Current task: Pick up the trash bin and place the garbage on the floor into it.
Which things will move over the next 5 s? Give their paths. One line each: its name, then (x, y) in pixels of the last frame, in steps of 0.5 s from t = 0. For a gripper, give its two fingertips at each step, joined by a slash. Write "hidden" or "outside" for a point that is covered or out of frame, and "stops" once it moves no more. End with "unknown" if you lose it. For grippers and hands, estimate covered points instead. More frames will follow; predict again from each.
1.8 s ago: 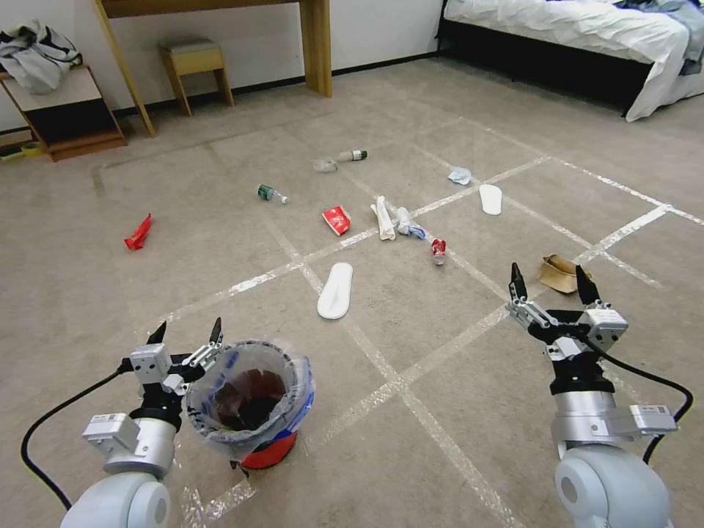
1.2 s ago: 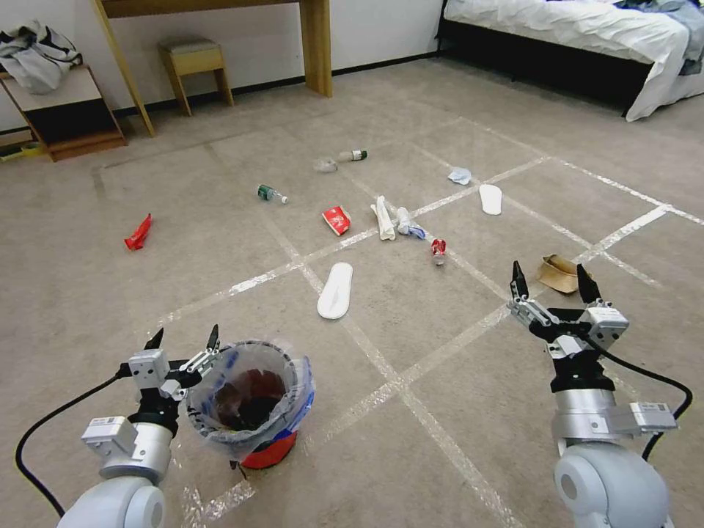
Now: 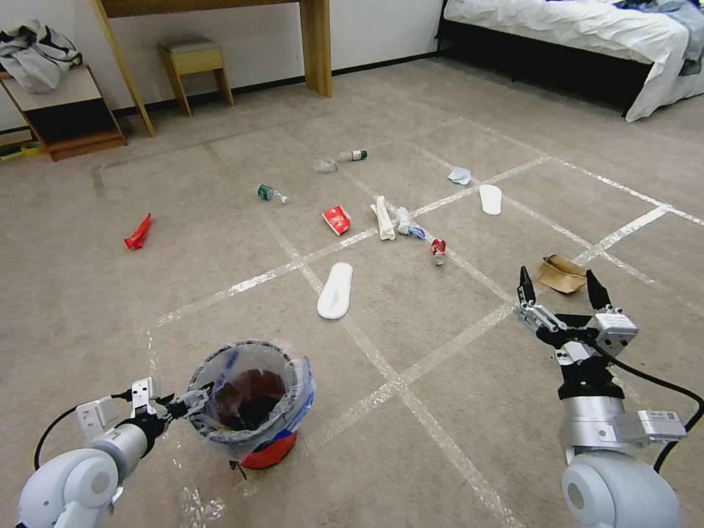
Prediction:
red trash bin with plastic liner: (250, 403) (249, 404) (245, 405) (244, 407) (242, 409) (234, 400) (221, 384) (213, 383) (207, 385) (202, 385) (199, 386)
white slipper: (336, 292) (336, 292) (336, 292) (336, 292) (336, 292) (336, 292) (336, 292) (335, 293) (334, 296) (332, 320) (332, 343)
robot's left gripper: (173, 398)/(213, 385) (170, 406)/(210, 393) (169, 409)/(208, 397) (185, 405)/(202, 401) (197, 403)/(197, 403) (183, 385)/(184, 385) (162, 369)/(163, 369) (161, 376)/(162, 376) (154, 379)/(155, 378) (151, 380)/(152, 379) (147, 379)/(148, 379)
robot's right gripper: (592, 275)/(526, 270) (589, 282)/(523, 277) (588, 283)/(522, 278) (583, 283)/(519, 278) (579, 283)/(516, 278) (594, 283)/(529, 276) (614, 275)/(548, 265) (608, 273)/(543, 265) (606, 271)/(541, 264) (602, 273)/(538, 266) (600, 275)/(537, 268)

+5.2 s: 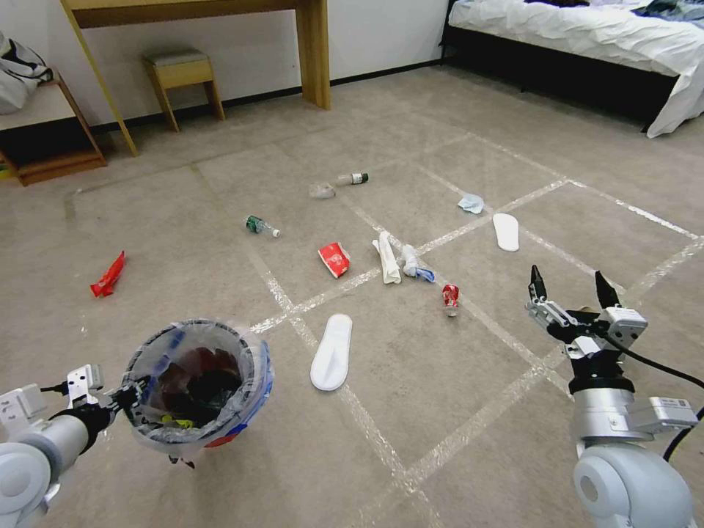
white slipper: (332, 353) (331, 370) (331, 377) (331, 377) (336, 376) (349, 376) (352, 376) (353, 382) stops
robot's right gripper: (601, 276)/(537, 268) (600, 277)/(536, 270) (601, 277)/(536, 271) (601, 278)/(536, 272) (599, 278)/(535, 272) (599, 277)/(535, 271) (603, 275)/(538, 271) (602, 276)/(537, 271) (601, 277)/(536, 272) (571, 294)/(513, 286) (568, 288)/(510, 283)

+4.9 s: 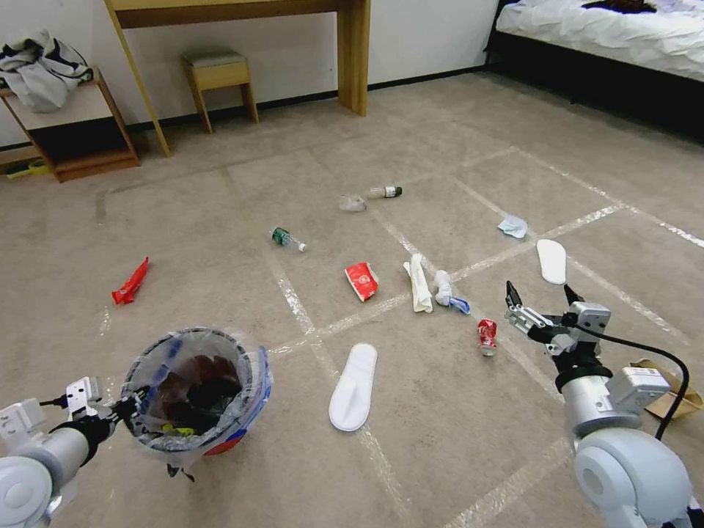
red trash bin with plastic liner: (197, 395) (191, 401) (187, 408) (184, 415) (183, 420) (182, 423) (181, 424) (179, 425) (179, 426) (182, 428) (184, 429)
robot's left gripper: (145, 389)/(146, 389) (144, 393)/(144, 393) (139, 400)/(140, 399) (131, 410)/(131, 410) (132, 416)/(133, 416) (130, 419)/(131, 419) (128, 422)/(129, 421) stops
robot's right gripper: (568, 288)/(511, 283) (544, 318)/(492, 308) (470, 366)/(430, 355) (404, 399)/(366, 388) (390, 409)/(354, 399) (381, 408)/(345, 398) (372, 401)/(338, 392) (364, 399)/(331, 391) (358, 396)/(328, 390) (361, 398)/(333, 393) (357, 399)/(343, 397)

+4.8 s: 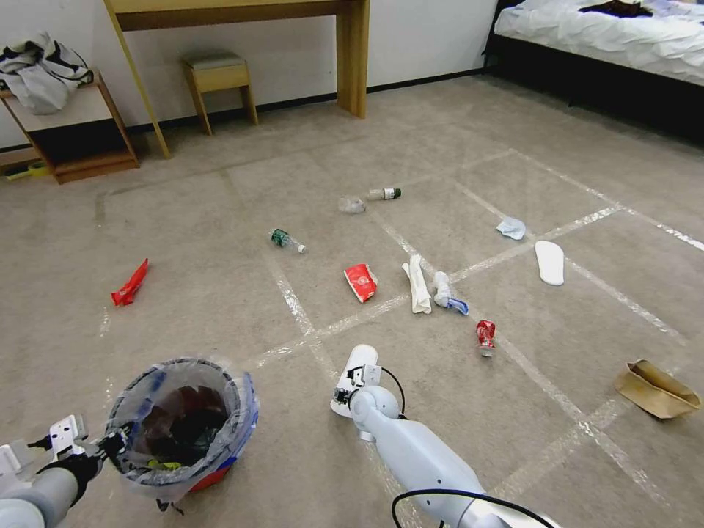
red trash bin with plastic liner: (184, 429) (185, 430) (187, 431) (188, 428) (190, 424) (202, 410) (221, 391) (227, 387) (231, 387) (231, 385) (227, 382)
white slipper: (354, 382) (356, 382) (358, 383) (358, 374) (358, 363) (363, 312) (372, 233) (298, 180) (215, 204) (162, 258) (149, 299)
robot's left gripper: (130, 425)/(131, 424) (132, 427)/(133, 427) (134, 429)/(135, 428) (136, 426)/(137, 426) (134, 421)/(135, 421) (148, 404)/(149, 404) (171, 384)/(172, 384) (175, 379)/(175, 378) (181, 378)/(182, 378) (183, 375)/(184, 375) (180, 371)/(181, 371)
robot's right gripper: (359, 399)/(338, 395) (358, 402)/(347, 400) (359, 407)/(357, 407) (362, 409)/(362, 408) (361, 382)/(360, 382) (364, 331)/(364, 331) (379, 251)/(379, 251) (316, 208)/(316, 208) (238, 240)/(238, 240) (195, 296)/(195, 296) (184, 332)/(184, 333)

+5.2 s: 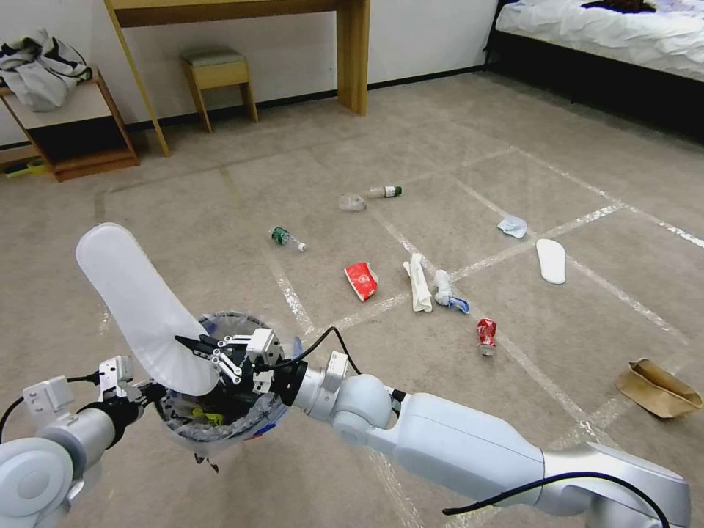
white slipper: (147, 310) (164, 319) (171, 325) (174, 332) (177, 333) (192, 356) (198, 366) (197, 368) (194, 370) (191, 374) (185, 370)
robot's left gripper: (178, 371)/(179, 370) (174, 369)/(175, 368) (175, 368)/(175, 368) (176, 367)/(177, 367) (176, 367)/(177, 367) (176, 366)/(177, 366) (177, 366)/(177, 366) (174, 370)/(174, 369) (170, 373)/(171, 373) (167, 378)/(168, 378) (160, 374)/(161, 373)
robot's right gripper: (184, 337)/(184, 337) (199, 343)/(199, 343) (204, 347)/(204, 347) (208, 355)/(208, 355) (214, 352)/(214, 352) (227, 341)/(215, 359) (228, 344)/(218, 360) (232, 283)/(220, 296) (279, 212)/(264, 224) (447, 145)/(409, 157) (603, 182)/(541, 181)

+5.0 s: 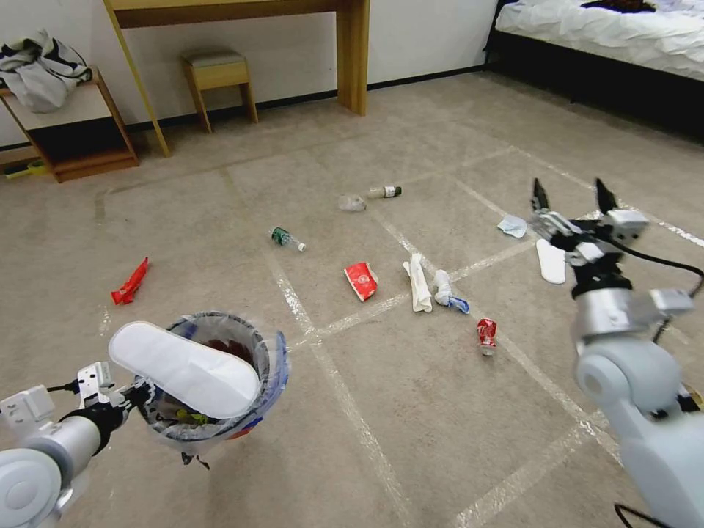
red trash bin with plastic liner: (212, 380) (205, 377) (208, 379) (208, 380) (202, 382) (197, 385) (193, 386) (191, 389) (190, 390) (183, 393) (180, 396)
white slipper: (185, 370) (174, 371) (178, 371) (178, 373) (172, 375) (166, 377) (161, 379) (160, 381) (159, 382) (153, 385) (151, 387)
robot's left gripper: (160, 374)/(161, 373) (150, 376)/(151, 375) (155, 375)/(156, 375) (155, 376)/(156, 376) (153, 379)/(153, 378) (144, 382)/(144, 382) (139, 384)/(139, 384) (136, 388)/(137, 388) (137, 388)/(138, 388) (130, 392)/(130, 391) (128, 395)/(128, 395)
robot's right gripper: (603, 182)/(541, 181) (610, 228)/(543, 225) (593, 247)/(530, 244) (594, 250)/(530, 246) (586, 252)/(524, 249) (571, 258)/(511, 255) (565, 260)/(506, 258) (562, 264)/(504, 261) (562, 264)/(504, 262) (564, 268)/(506, 265) (531, 353)/(482, 346)

